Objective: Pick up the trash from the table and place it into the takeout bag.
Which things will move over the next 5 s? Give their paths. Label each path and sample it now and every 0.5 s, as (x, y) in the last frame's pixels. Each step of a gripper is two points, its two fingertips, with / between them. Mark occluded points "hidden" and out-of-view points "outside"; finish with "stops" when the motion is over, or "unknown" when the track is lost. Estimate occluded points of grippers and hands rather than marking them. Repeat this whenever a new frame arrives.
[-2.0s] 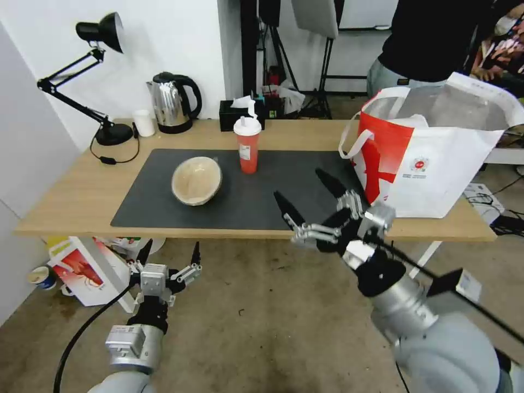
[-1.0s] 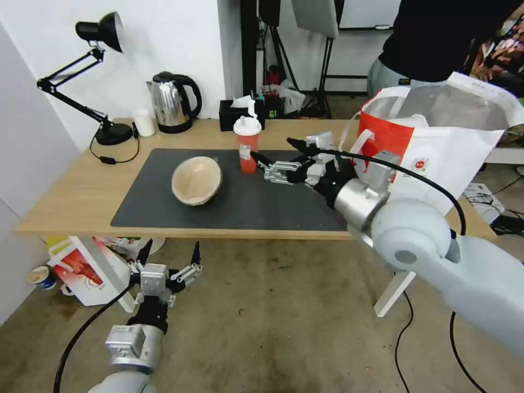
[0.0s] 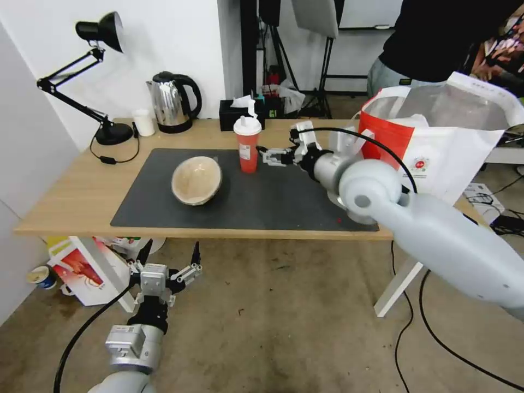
robot's right gripper: (289, 138)/(256, 146) (279, 138)/(248, 147) (270, 139)/(240, 149) (271, 137)/(242, 147) (268, 137)/(240, 148) (265, 137)/(237, 147) (266, 131)/(239, 139) (265, 130)/(238, 137) (261, 135)/(235, 142) (259, 138)/(233, 145) (254, 143)/(239, 146)

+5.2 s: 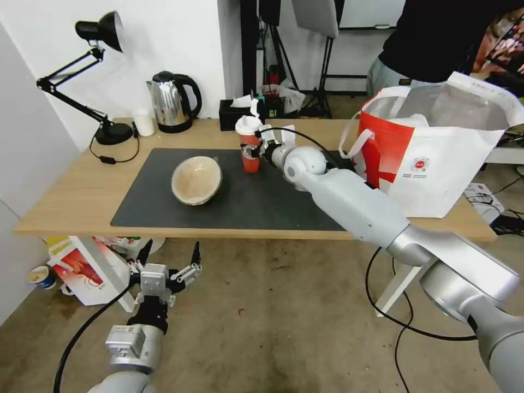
red drink cup with white lid: (250, 144) (253, 125) (277, 75) (337, 36) (419, 38) (455, 59) (471, 79) (458, 96) (447, 110) hidden hidden
robot's right gripper: (254, 142)/(242, 145) (251, 124)/(248, 125) (281, 60)/(278, 60) (329, 34)/(325, 35) (435, 47)/(432, 47) (470, 63)/(466, 64) (476, 76)/(472, 76) (466, 87)/(460, 88) (476, 90)/(442, 94) (480, 91)/(432, 97) (489, 45)/(435, 49)

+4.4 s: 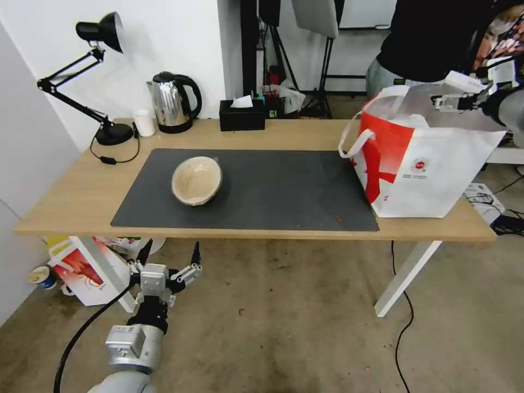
robot's right gripper: (481, 91)/(432, 97) (486, 65)/(434, 71) outside (481, 69)/(411, 73) (505, 101)/(434, 97) (462, 177)/(399, 171) (427, 213)/(372, 207) (418, 231)/(366, 225) (409, 237)/(359, 231) stops

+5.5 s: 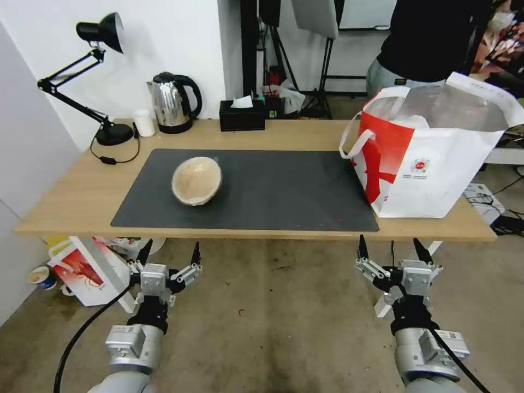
robot's left gripper: (153, 242)/(197, 244) (153, 242)/(197, 244) (153, 242)/(197, 244) (153, 242)/(197, 244) (152, 241)/(196, 240) (157, 242)/(194, 229) (180, 245)/(206, 223) (199, 251)/(220, 226) (179, 232)/(189, 202) (161, 220)/(168, 189) (156, 220)/(164, 189)

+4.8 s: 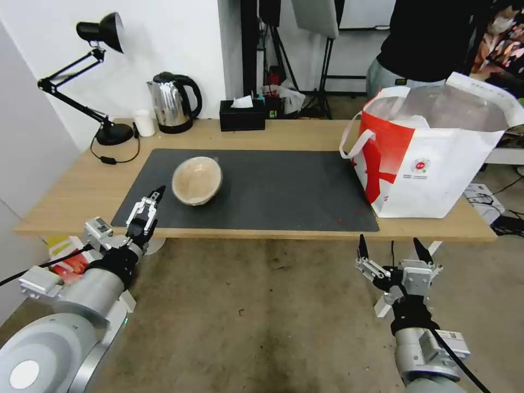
robot's left gripper: (158, 221)/(166, 189) (155, 212)/(165, 181) (154, 201)/(164, 170) (144, 201)/(155, 169) (149, 202)/(161, 171) (151, 200)/(164, 170) (160, 199)/(173, 170) (165, 201)/(179, 172) (173, 199)/(188, 171) (175, 201)/(191, 174) (181, 202)/(196, 176)

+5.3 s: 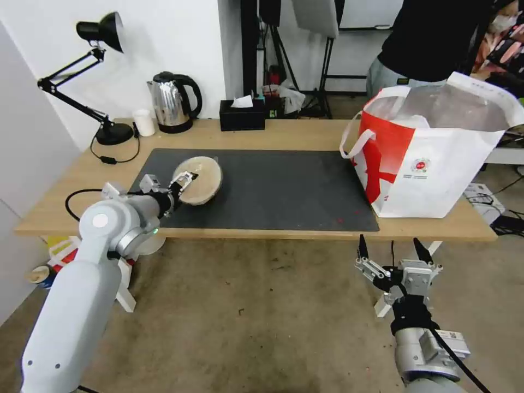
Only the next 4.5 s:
beige takeout bowl: (196, 181) (198, 180) (200, 178) (203, 178) (209, 179) (215, 179) (213, 169) (208, 131) (223, 68) (262, 14)
robot's left gripper: (183, 202)/(198, 176) (185, 203)/(201, 177) (190, 204)/(206, 179) (198, 198)/(206, 186) (199, 193)/(201, 189) (199, 191)/(199, 191) (196, 179)/(196, 179) (189, 154)/(189, 154) (181, 75)/(181, 75) (240, 32)/(240, 32)

